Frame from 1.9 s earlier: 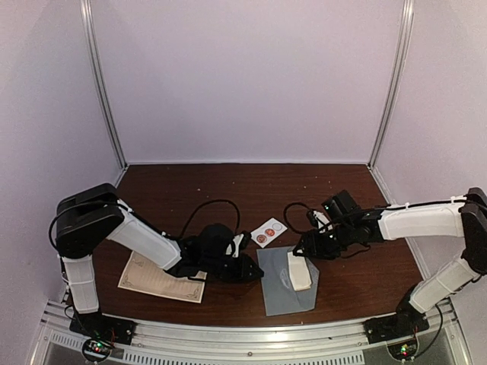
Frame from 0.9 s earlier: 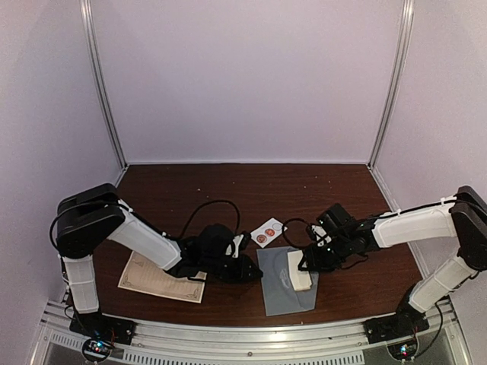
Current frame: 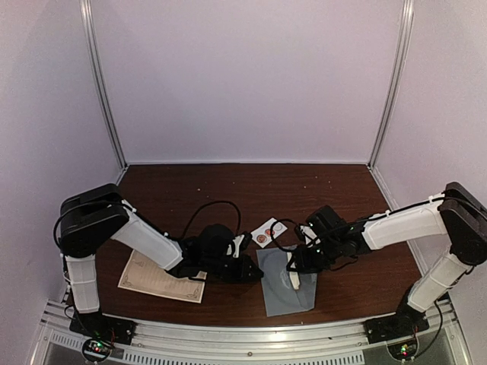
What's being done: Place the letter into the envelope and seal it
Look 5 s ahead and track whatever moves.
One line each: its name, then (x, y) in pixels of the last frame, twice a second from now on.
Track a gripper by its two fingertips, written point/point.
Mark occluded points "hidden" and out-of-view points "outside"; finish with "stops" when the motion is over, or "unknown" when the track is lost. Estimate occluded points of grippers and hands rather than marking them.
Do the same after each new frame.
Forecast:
cream letter with ornate border: (165, 272) (165, 272) (165, 272) (165, 272) (166, 272) (186, 279) (197, 283) (197, 283) (197, 283) (197, 282) (199, 278)
robot's left gripper: (261, 275)/(263, 275) (261, 275)/(263, 275) (259, 273)/(262, 273) (204, 237)/(223, 235) (176, 265)/(198, 262) (200, 274)/(219, 271) (203, 262)/(224, 258) (193, 268)/(214, 264) (194, 273)/(215, 269) stops
robot's right gripper: (287, 269)/(295, 269) (282, 269)/(290, 269) (282, 268)/(292, 268) (283, 247)/(300, 247) (276, 249)/(292, 250) (274, 249)/(290, 251) (263, 262)/(279, 263) (246, 265)/(259, 265) (240, 267)/(254, 267) (235, 266)/(246, 267) (236, 268)/(236, 268)

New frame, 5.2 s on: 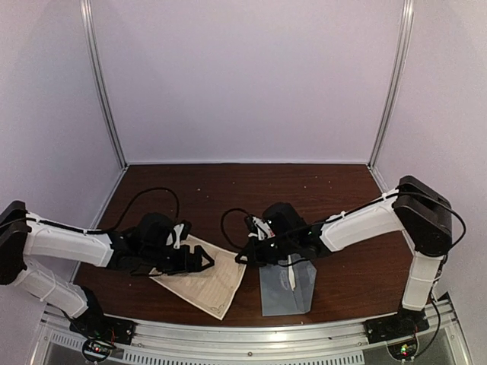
cream letter with ornate border: (200, 276) (261, 211) (283, 190) (251, 199) (243, 188) (241, 186) (240, 184) (243, 181) (244, 180) (242, 181) (237, 184)
robot's left gripper: (192, 265)/(213, 261) (175, 163)/(195, 160) (190, 174)/(205, 177) (203, 177)/(213, 182) (210, 176)/(216, 185) (199, 167)/(210, 177) (204, 169)/(206, 174) (206, 174)/(206, 174) stops
robot's right gripper: (237, 259)/(237, 259) (292, 201)/(292, 201) (291, 178)/(291, 178) (269, 189)/(269, 189) (270, 172)/(270, 172) (272, 171)/(272, 171) (275, 168)/(275, 168) (275, 175)/(282, 177) (313, 152)/(328, 161) (294, 185)/(311, 189) (262, 192)/(271, 188)

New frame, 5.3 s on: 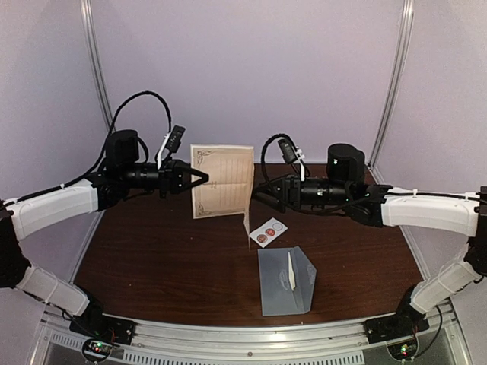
cream letter with ornate border: (234, 186) (229, 197) (226, 198) (240, 193) (240, 192) (236, 191) (233, 182) (230, 178) (230, 177) (230, 180) (227, 191)
robot's left gripper: (208, 178)/(208, 178) (215, 187)/(215, 187) (215, 188)/(215, 188) (203, 168)/(203, 178) (209, 172)/(209, 184) (218, 190)/(218, 193) (216, 186)/(216, 186) (212, 181)/(212, 181) (212, 181)/(212, 181) (184, 150)/(186, 159) (173, 150)/(183, 154)
robot's right gripper: (251, 193)/(259, 188) (246, 188)/(251, 184) (246, 184)/(246, 183) (257, 184)/(257, 184) (256, 182)/(256, 182) (253, 178)/(253, 178) (253, 184)/(257, 180) (253, 195)/(254, 194) (251, 194)/(251, 194) (253, 193)/(253, 193) (248, 197)/(248, 197)

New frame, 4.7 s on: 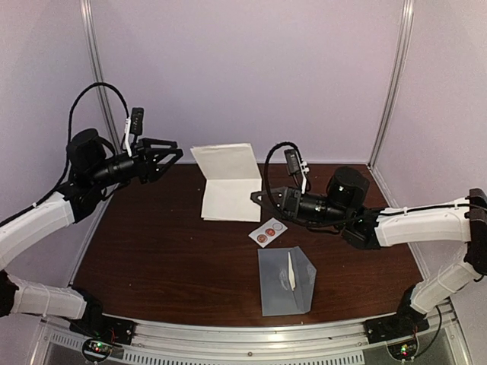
cream letter with ornate border: (230, 181) (226, 196) (221, 212) (219, 220) (221, 221) (223, 222) (225, 217) (227, 216) (239, 211) (245, 216) (244, 218)
robot's left gripper: (176, 144)/(181, 152) (180, 158)/(189, 162) (209, 175)/(209, 185) (218, 186)/(216, 196) (227, 201)/(226, 206) (229, 207)/(229, 207) (229, 202)/(229, 202) (230, 200)/(229, 204) (228, 201)/(228, 205) (228, 203)/(228, 206) (231, 206)/(231, 210)
robot's right gripper: (252, 196)/(252, 196) (245, 201)/(245, 201) (240, 210)/(240, 210) (239, 213)/(239, 213) (237, 212)/(237, 212) (246, 205)/(248, 205) (248, 207)/(254, 203) (246, 214)/(246, 214) (258, 204)/(258, 204) (264, 209)/(264, 209) (262, 212)/(262, 212)

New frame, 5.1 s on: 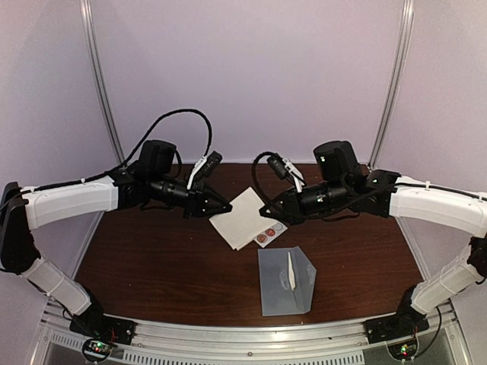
cream letter with ornate border: (243, 218) (243, 204) (252, 182) (259, 172) (259, 171) (263, 173) (282, 185) (298, 232) (311, 270) (313, 277) (310, 279)
robot's left gripper: (231, 207)/(231, 209) (232, 204)/(232, 204) (233, 173)/(233, 173) (240, 170)/(240, 170) (240, 170)/(240, 170) (240, 171)/(240, 171) (235, 204)/(242, 203) (242, 260)/(252, 257) (248, 272)/(256, 269) (253, 279)/(262, 276) (257, 281)/(263, 280)
robot's right gripper: (261, 212)/(261, 212) (262, 198)/(274, 193) (283, 175)/(295, 173) (274, 170)/(278, 169) (265, 175)/(267, 175) (266, 169)/(266, 169) (287, 183)/(287, 183) (311, 253)/(311, 253) (314, 265)/(314, 265) (316, 273)/(316, 273) (314, 275)/(314, 275)

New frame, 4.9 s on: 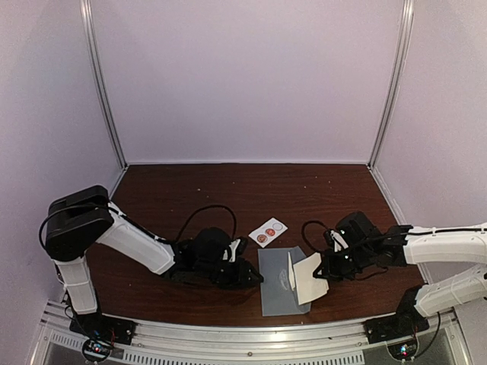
cream letter with ornate border: (310, 279) (309, 280) (307, 280) (304, 281) (300, 281) (295, 283) (290, 285) stops
robot's right gripper: (314, 275)/(314, 275) (313, 275)/(313, 275) (312, 276)/(312, 276) (309, 276)/(309, 276) (305, 279)/(305, 279) (300, 280)/(300, 280) (294, 285)/(294, 285) (288, 284)/(291, 285) (294, 272)/(306, 274) (296, 276)/(305, 277) (298, 282)/(305, 283)

